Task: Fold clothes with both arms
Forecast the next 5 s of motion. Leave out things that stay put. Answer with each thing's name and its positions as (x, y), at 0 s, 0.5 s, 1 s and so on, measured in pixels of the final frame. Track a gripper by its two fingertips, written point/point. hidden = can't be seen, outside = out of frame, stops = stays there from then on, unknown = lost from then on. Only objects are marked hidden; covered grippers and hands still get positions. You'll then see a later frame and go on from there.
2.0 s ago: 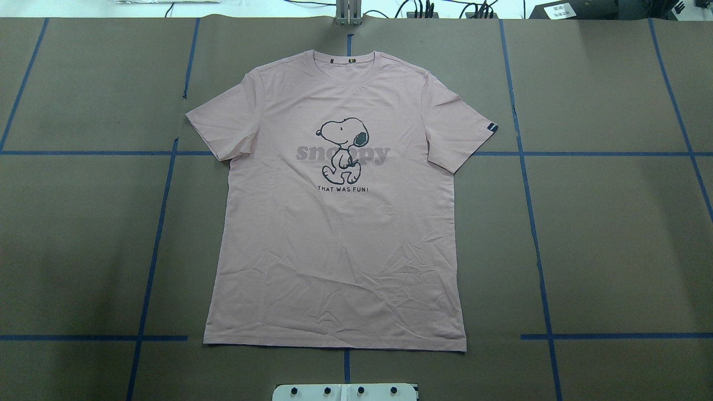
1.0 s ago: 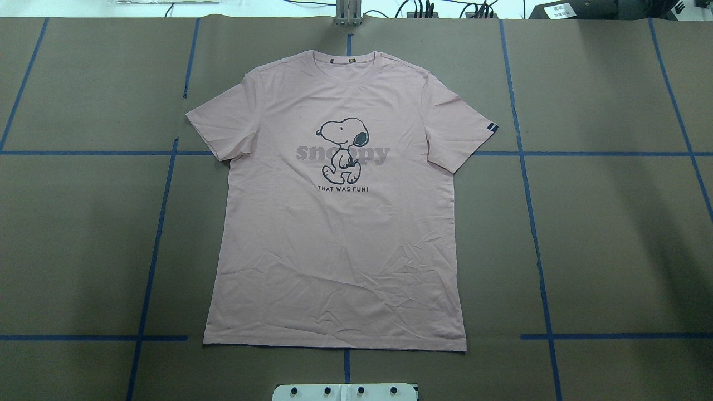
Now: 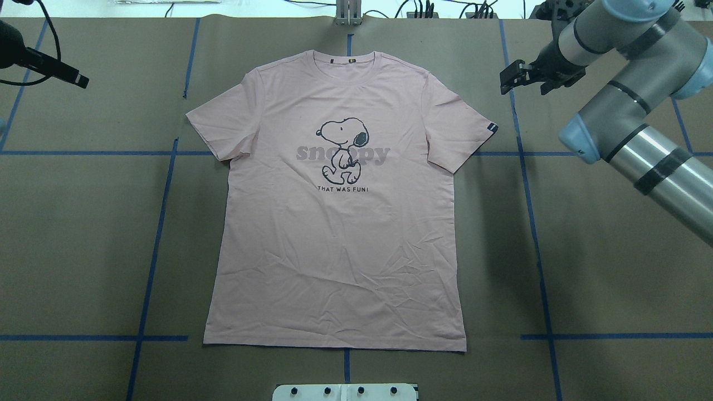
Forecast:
robot's left gripper: (52, 71)/(86, 84) (65, 66)/(99, 78) (66, 63)/(101, 74) (67, 63)/(102, 74) (67, 63)/(102, 73) (65, 63)/(100, 74) (65, 64)/(100, 75) (67, 62)/(103, 73) (102, 68)/(138, 74) (165, 110)/(202, 108) (178, 121)/(213, 118)
robot's right gripper: (502, 92)/(539, 92) (476, 116)/(512, 115) (477, 124)/(511, 123) (483, 126)/(501, 125) (480, 119)/(481, 119) (448, 105)/(448, 105) (402, 95)/(403, 95) (391, 92)/(396, 91) (374, 94)/(407, 91) (401, 93)/(441, 92) (450, 90)/(490, 87)

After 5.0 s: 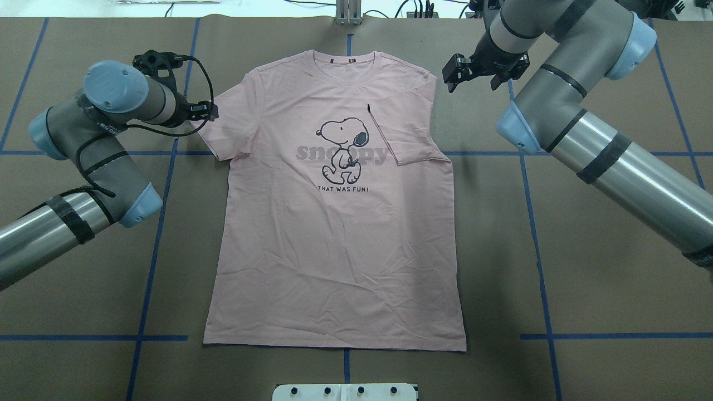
robot's left gripper: (178, 121)/(212, 118) (180, 123)/(209, 120) (184, 121)/(210, 118) (200, 115)/(202, 115) (218, 95)/(218, 95) (271, 84)/(271, 84) (286, 91)/(292, 89) (275, 92)/(311, 82) (256, 117)/(296, 109) (220, 147)/(263, 141) (201, 165)/(245, 160)
robot's right gripper: (451, 90)/(490, 87) (456, 90)/(495, 88) (456, 90)/(496, 88) (459, 93)/(498, 91) (459, 95)/(498, 92) (460, 94)/(499, 91) (460, 96)/(499, 94) (457, 99)/(496, 98) (461, 141)/(501, 145) (461, 227)/(504, 234) (441, 297)/(485, 304)

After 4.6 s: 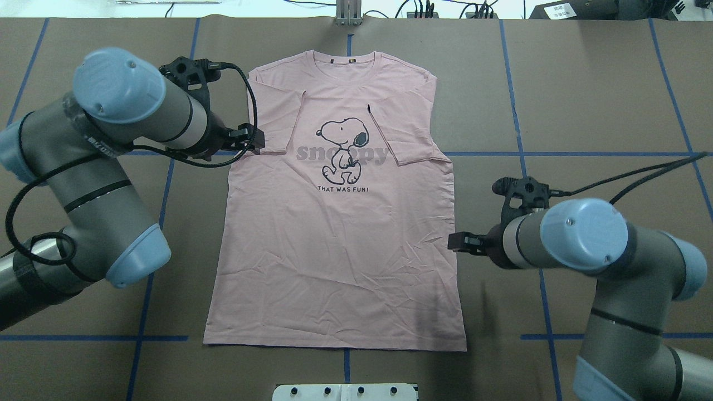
robot's left gripper: (212, 155)/(256, 149) (200, 165)/(245, 160) (200, 166)/(245, 161) (202, 165)/(247, 160) (202, 166)/(246, 161) (202, 167)/(246, 162) (195, 178)/(239, 171) (193, 252)/(236, 239) (198, 313)/(240, 297) (192, 328)/(235, 311) (192, 333)/(233, 318)
robot's right gripper: (455, 248)/(498, 255) (441, 306)/(485, 314) (441, 326)/(486, 333) (441, 334)/(485, 339) (445, 337)/(479, 342) (459, 342)/(461, 343) (458, 338)/(458, 338) (454, 335)/(455, 335) stops

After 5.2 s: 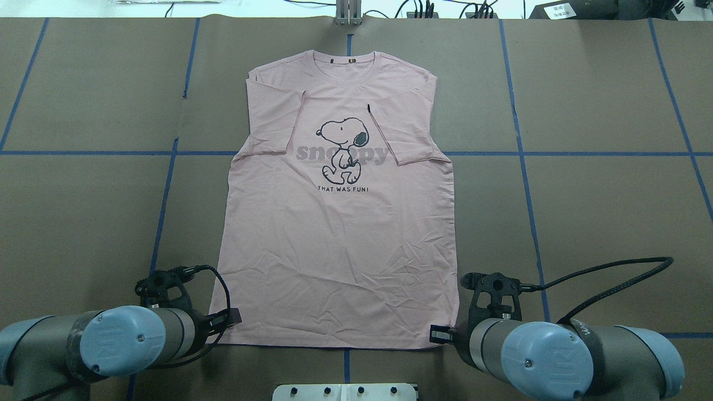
pink Snoopy T-shirt: (339, 207) (339, 207) (339, 207) (339, 207) (339, 211) (339, 231) (339, 250) (339, 238) (337, 209) (335, 195) (334, 182)
robot's left gripper: (193, 335)/(233, 320) (200, 333)/(229, 322) (206, 331)/(225, 324) (215, 334)/(221, 332) (219, 337)/(219, 337) (217, 370)/(218, 370) outside (213, 320)/(214, 320) (204, 214)/(205, 214) (203, 145)/(204, 145) (212, 122)/(213, 122)
robot's right gripper: (450, 333)/(451, 333) (450, 332)/(451, 332) (450, 330)/(451, 331) (450, 330)/(451, 331) (452, 330)/(453, 330) (461, 368)/(462, 369) outside (461, 294)/(462, 294) (458, 168)/(459, 168) (448, 112)/(449, 112) (434, 90)/(435, 91)

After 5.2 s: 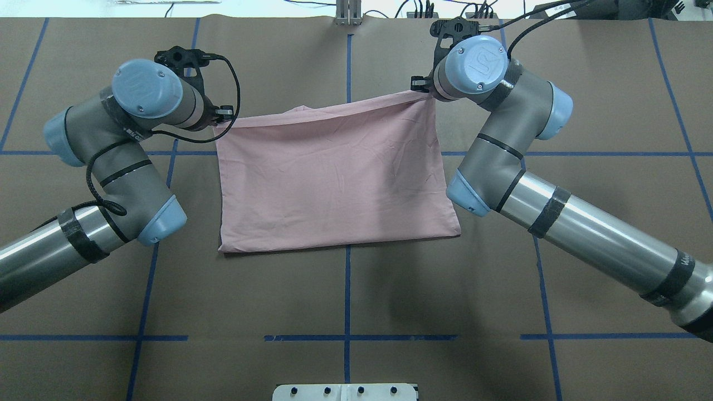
pink Snoopy T-shirt: (333, 177) (333, 178) (334, 179) (334, 179) (334, 179) (334, 179) (335, 179) (335, 179) (350, 191) (390, 238) (408, 267)
robot's left gripper: (214, 121)/(215, 121) (220, 121)/(221, 121) (208, 119)/(238, 118) (206, 113)/(247, 110) (213, 113)/(254, 107) (215, 114)/(256, 107) (216, 114)/(256, 107) (217, 114)/(257, 107) (219, 112)/(260, 104) (222, 117)/(263, 109) (228, 125)/(269, 117)
robot's right gripper: (434, 90)/(435, 90) (431, 92)/(432, 92) (421, 98)/(441, 98) (425, 140)/(463, 143) (436, 195)/(476, 200) (433, 218)/(471, 222) (435, 225)/(464, 227) (450, 229)/(452, 229) (468, 248)/(469, 248) (492, 327)/(493, 327) (488, 383)/(494, 382)

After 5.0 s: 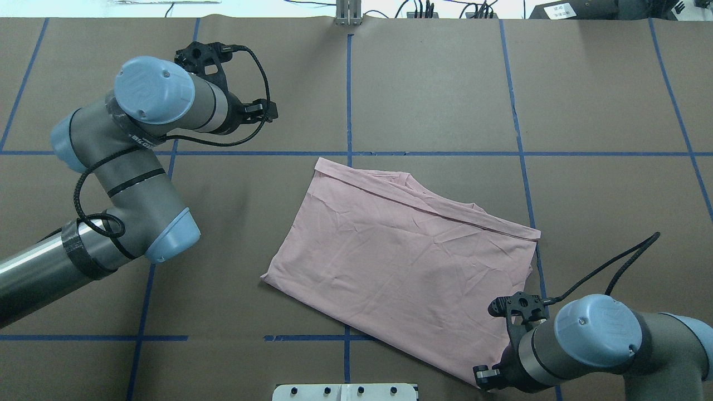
pink Snoopy T-shirt: (409, 268) (409, 268) (409, 268) (409, 268) (407, 268) (404, 268) (402, 268) (376, 248) (361, 224) (356, 208) (354, 200)
robot's left gripper: (229, 125)/(270, 118) (244, 180)/(285, 167) (259, 262)/(296, 243) (253, 282)/(289, 263) (252, 283)/(283, 267) (269, 275)/(270, 275) (262, 252)/(263, 252) (256, 185)/(256, 185) (264, 121)/(265, 121) (293, 96)/(294, 96) (300, 85)/(301, 85)
robot's right gripper: (486, 382)/(495, 382) (472, 325)/(511, 327) (474, 285)/(518, 290) (472, 281)/(516, 286) (472, 280)/(516, 286) (472, 280)/(517, 285) (473, 278)/(517, 284) (474, 274)/(518, 280) (476, 270)/(519, 276) stops

